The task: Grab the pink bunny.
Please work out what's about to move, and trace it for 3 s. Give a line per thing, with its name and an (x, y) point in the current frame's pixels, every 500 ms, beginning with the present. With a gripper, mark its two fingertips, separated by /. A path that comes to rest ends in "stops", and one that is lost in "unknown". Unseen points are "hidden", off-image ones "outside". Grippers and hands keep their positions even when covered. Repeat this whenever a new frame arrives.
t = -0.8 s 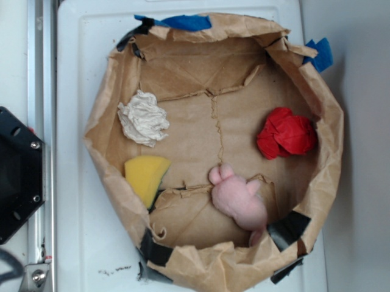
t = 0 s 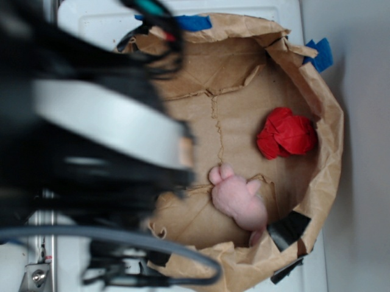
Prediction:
pink plush bunny: (239, 201) (239, 201) (239, 201) (239, 201) (240, 208) (236, 193) (216, 163)
black robot gripper: (168, 149)/(122, 186) (196, 160)/(151, 194) (224, 171)/(181, 203) (252, 182)/(210, 211) (253, 195)/(225, 216) (247, 180)/(224, 198) (225, 145)/(200, 167)

